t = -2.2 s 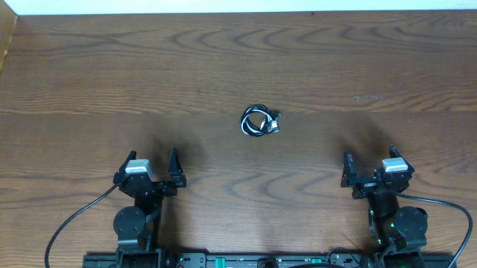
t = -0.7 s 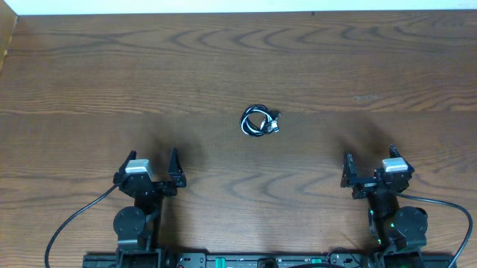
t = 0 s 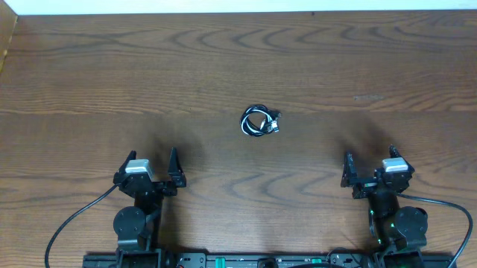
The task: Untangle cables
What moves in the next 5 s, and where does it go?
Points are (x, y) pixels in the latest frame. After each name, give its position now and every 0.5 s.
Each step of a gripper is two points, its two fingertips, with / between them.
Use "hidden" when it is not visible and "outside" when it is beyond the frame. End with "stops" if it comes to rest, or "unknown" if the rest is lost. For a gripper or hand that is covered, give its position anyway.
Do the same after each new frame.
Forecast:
black cable: (259, 120) (259, 120) (259, 120) (259, 120) (259, 120) (259, 120) (259, 120) (259, 120) (259, 120) (267, 130) (279, 143)
white cable: (259, 121) (259, 121) (259, 121) (259, 121) (259, 121) (259, 121) (259, 121) (259, 121) (259, 121) (267, 132) (280, 145)
robot's left gripper: (137, 153)/(174, 150) (137, 153)/(174, 150) (139, 155)/(175, 151) (143, 158)/(177, 151) (160, 160)/(193, 149) (166, 137)/(197, 128) (188, 101)/(223, 103) (220, 104)/(251, 109) (230, 117)/(255, 122) (251, 128)/(254, 129) (270, 140)/(271, 140)
robot's right gripper: (347, 152)/(388, 147) (349, 151)/(390, 148) (349, 152)/(389, 150) (346, 149)/(385, 148) (339, 143)/(377, 141) (328, 138)/(363, 134) (327, 138)/(362, 134) (326, 138)/(362, 133) (325, 138)/(360, 134) (325, 139)/(360, 134) (318, 145)/(351, 139)

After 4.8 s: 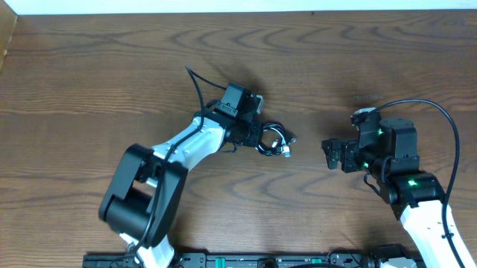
black cable: (273, 138) (288, 150) (288, 136) (293, 136) (294, 134) (299, 132) (306, 132) (304, 130) stops
white cable: (274, 141) (289, 152) (287, 139) (291, 140) (293, 139) (298, 137) (306, 135) (304, 132) stops
robot's left gripper: (260, 136)/(261, 136) (276, 145)/(277, 145) (274, 141)/(275, 140) (281, 145)/(281, 144) (283, 146)/(284, 145) (288, 146)/(289, 145) (293, 148)/(294, 146) (292, 143)/(293, 142) (288, 139)/(289, 138) (289, 140)/(289, 139) (292, 143)/(293, 142)
robot's right gripper: (323, 143)/(357, 138) (317, 145)/(350, 141) (308, 146)/(337, 143) (307, 137)/(333, 132) (297, 148)/(315, 139) (292, 154)/(304, 144) (290, 152)/(297, 147) (290, 150)/(297, 145) (290, 149)/(296, 144) stops

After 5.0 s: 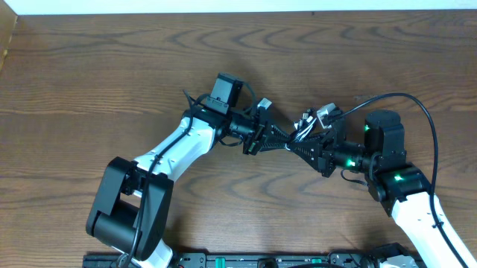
black cable: (303, 129) (305, 127) (302, 127) (276, 128) (238, 116) (249, 136) (256, 157) (254, 162) (252, 167) stops
white cable: (302, 132) (305, 131) (304, 133) (278, 131) (240, 117) (250, 137) (256, 158) (254, 163) (251, 168) stops
robot's left gripper: (292, 143)/(293, 142) (295, 136)/(296, 135) (298, 124)/(298, 123) (267, 151)/(268, 151) (229, 120)/(230, 120) (247, 142)/(248, 142) (258, 155)/(259, 156) (265, 153)/(267, 154) (231, 133)/(253, 139) (223, 149)/(246, 154) (228, 164)/(249, 167)
robot's right gripper: (291, 146)/(295, 143) (296, 153)/(296, 153) (303, 162)/(308, 161) (315, 151)/(325, 150) (326, 151)/(337, 151) stops

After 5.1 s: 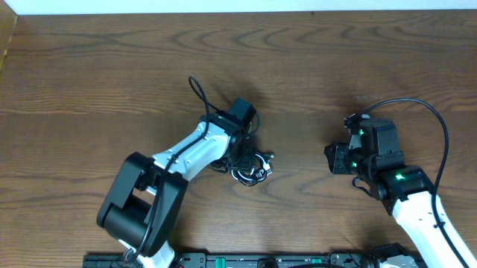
black cable: (252, 167) (255, 157) (252, 121) (272, 139) (277, 143) (284, 139) (269, 126) (282, 126) (282, 129) (277, 115) (280, 118)
white cable: (251, 168) (256, 157) (254, 121) (272, 141) (278, 145) (284, 141) (271, 127) (283, 126) (283, 128) (277, 116) (279, 119)
robot's left gripper: (229, 165)/(248, 167) (239, 153)/(241, 154) (231, 114)/(232, 114) (259, 136)/(260, 137) (271, 133)/(272, 134) (281, 133)/(282, 134) (247, 123)/(248, 123) (271, 127)/(272, 127) (277, 130)/(278, 130) (273, 120)/(274, 120) (276, 123)/(277, 123)
robot's right gripper: (326, 149)/(338, 150) (326, 149)/(338, 150) (323, 145)/(336, 146) (301, 125)/(316, 118) (286, 148)/(293, 134) (290, 140)/(297, 131) (308, 134)/(325, 132) (292, 132)/(306, 123) (285, 151)/(290, 132) (286, 148)/(293, 138) (286, 145)/(292, 132)

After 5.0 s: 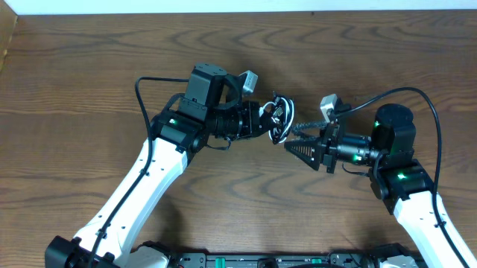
black cable: (280, 118) (282, 120) (287, 122) (287, 121) (288, 120) (286, 120) (287, 119) (293, 118) (298, 117) (301, 117) (285, 126)
white cable: (279, 119) (281, 121) (285, 122) (287, 122) (288, 123) (287, 122) (288, 122) (294, 121) (300, 120) (304, 121) (288, 127)
robot's left gripper: (276, 123)/(277, 123) (278, 125)/(279, 125) (282, 128)/(283, 128) (282, 128)/(283, 127) (284, 123)/(285, 122) (282, 121)/(283, 121) (281, 123)/(282, 123) (282, 124)/(283, 124) (287, 126)/(288, 126) (292, 120)/(293, 119) (271, 130)/(272, 130)
robot's right gripper: (286, 145)/(292, 132) (286, 147)/(290, 136) (287, 145)/(289, 139) (288, 143)/(288, 143) (302, 147)/(302, 147) (289, 136)/(296, 129) (286, 148)/(288, 139) (287, 139)/(289, 134) (289, 137)/(289, 137) (306, 150)/(315, 150) (305, 132)/(315, 131)

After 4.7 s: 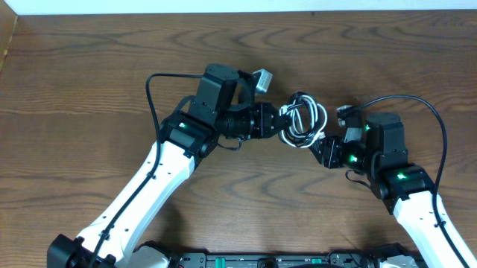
black cable: (300, 118) (275, 130) (281, 136) (291, 137) (293, 138) (292, 140) (294, 141) (296, 141) (293, 142) (289, 143) (286, 147)
white cable: (303, 122) (277, 131) (282, 136) (292, 138) (296, 140) (295, 142) (296, 143) (297, 144) (295, 145) (292, 147) (291, 149)
robot's left gripper: (289, 122)/(290, 122) (259, 131)/(260, 131) (260, 133)/(261, 133) (277, 137)/(282, 140) (265, 137)/(272, 139) (279, 127)/(286, 131) (287, 131)/(293, 134) (292, 135)/(294, 137) (281, 126)/(300, 141) (282, 126)/(296, 137) (289, 121)/(295, 126)
robot's right gripper: (307, 140)/(316, 140) (302, 134)/(314, 132) (290, 141)/(301, 135) (301, 137)/(301, 137) (303, 139)/(303, 139) (302, 141)/(302, 141) (302, 141)/(302, 141) (301, 142)/(301, 142) (301, 142)/(301, 142) (296, 144)/(296, 144) (295, 147)/(295, 147)

